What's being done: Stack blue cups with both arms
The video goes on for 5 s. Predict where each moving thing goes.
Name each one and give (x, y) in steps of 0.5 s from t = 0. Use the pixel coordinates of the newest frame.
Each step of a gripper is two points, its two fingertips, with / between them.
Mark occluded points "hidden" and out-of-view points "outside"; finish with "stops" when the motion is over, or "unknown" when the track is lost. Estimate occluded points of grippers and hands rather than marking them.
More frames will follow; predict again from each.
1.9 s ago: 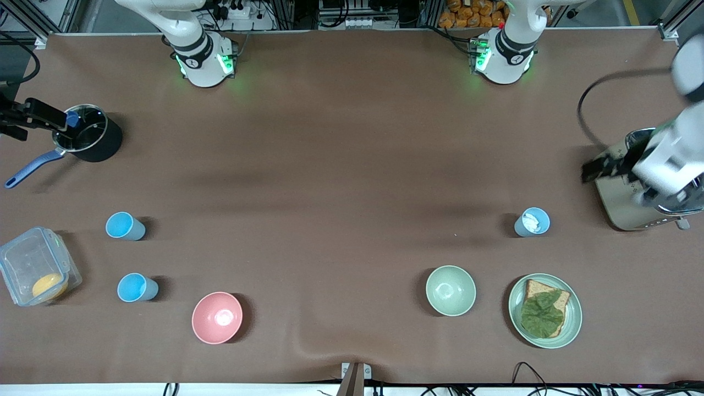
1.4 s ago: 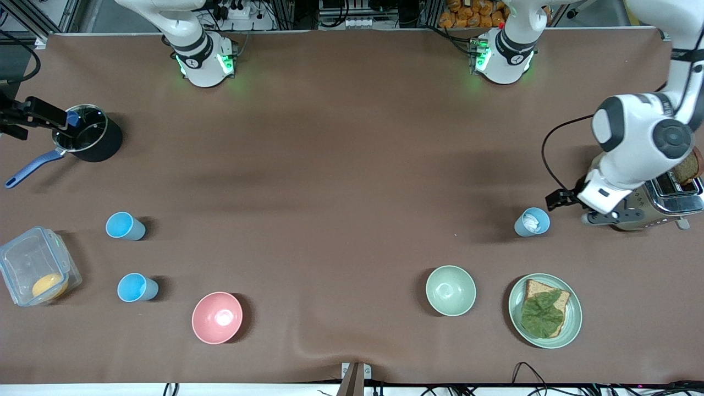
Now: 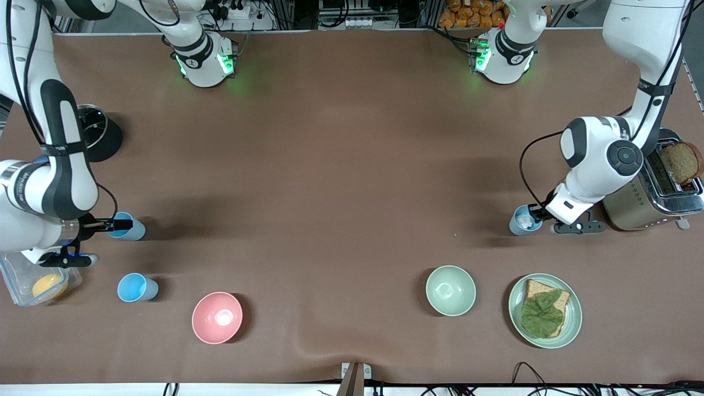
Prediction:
pale blue cup: (526, 221) (460, 221) (376, 201) (338, 189) (326, 177) stops
bright blue cup: (125, 227) (125, 227) (125, 227) (125, 227) (125, 229) (139, 220) (190, 197) (228, 181) (242, 176) (284, 168) (323, 172)
robot's left gripper: (537, 221)/(539, 221) (473, 222)/(474, 222) (379, 196)/(380, 196) (344, 182)/(345, 181) (335, 172)/(336, 172) (334, 169)/(335, 169) (328, 173)/(341, 168) (325, 178)/(345, 170) (351, 181)/(381, 166) (492, 195)/(532, 183) (610, 164)/(660, 164)
robot's right gripper: (97, 224)/(128, 224) (103, 225)/(133, 225) (115, 222)/(142, 223) (122, 225)/(139, 224) (129, 226)/(129, 226) (140, 220)/(141, 220) (208, 196)/(209, 196) (240, 184)/(241, 184) (251, 182)/(252, 182) (292, 174)/(292, 175) (316, 170)/(317, 171)

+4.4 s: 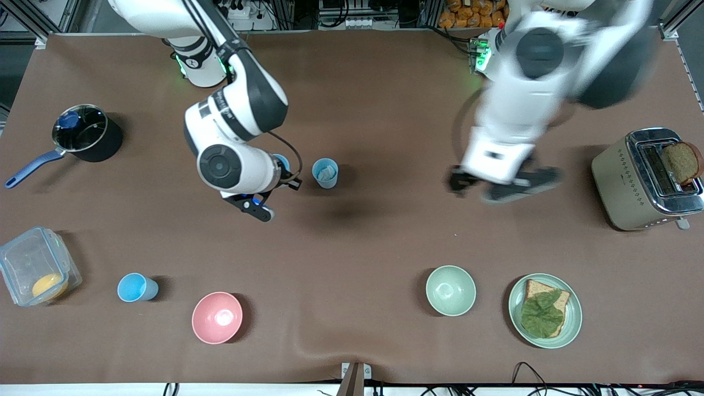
bright blue cup: (277, 167) (316, 171) (323, 171) stops
robot's left gripper: (463, 194)/(502, 182) (601, 171)/(650, 169) (621, 154)/(669, 154) (607, 147)/(656, 149) (605, 147)/(653, 149) (586, 142)/(633, 146) (573, 141)/(619, 142) (571, 139)/(617, 137) (574, 135)/(620, 133) (584, 135)/(630, 132) (590, 131)/(637, 127)
robot's right gripper: (287, 174)/(288, 175) (315, 171)/(316, 172) (322, 169)/(323, 170) (333, 168)/(333, 168) (329, 168)/(334, 171) (262, 177)/(287, 193) (165, 189)/(196, 198) (84, 193)/(119, 192) (71, 163)/(112, 158) (52, 134)/(97, 130) (40, 130)/(85, 126)

